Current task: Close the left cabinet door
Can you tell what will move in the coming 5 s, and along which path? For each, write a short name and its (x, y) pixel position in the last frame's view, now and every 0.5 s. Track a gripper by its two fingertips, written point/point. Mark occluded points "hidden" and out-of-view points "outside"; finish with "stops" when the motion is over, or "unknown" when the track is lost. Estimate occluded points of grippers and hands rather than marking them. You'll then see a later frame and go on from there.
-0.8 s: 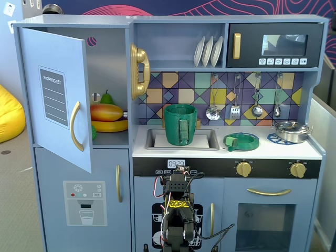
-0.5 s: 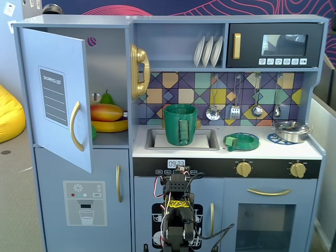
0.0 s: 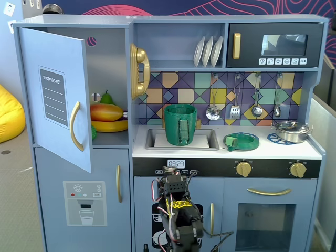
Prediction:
blue cabinet door with shopping list: (57, 97) (57, 97) (57, 97) (57, 97) (58, 97) (67, 93) (75, 87) stops
gripper: (178, 228)/(177, 228) (137, 190)/(137, 190) (116, 162)/(116, 162) (84, 145)/(84, 145) (49, 138)/(49, 139) (58, 131)/(58, 131) (90, 117)/(90, 117) (103, 111)/(102, 111) (117, 134)/(117, 134) (162, 176)/(162, 176) (186, 227)/(186, 227)

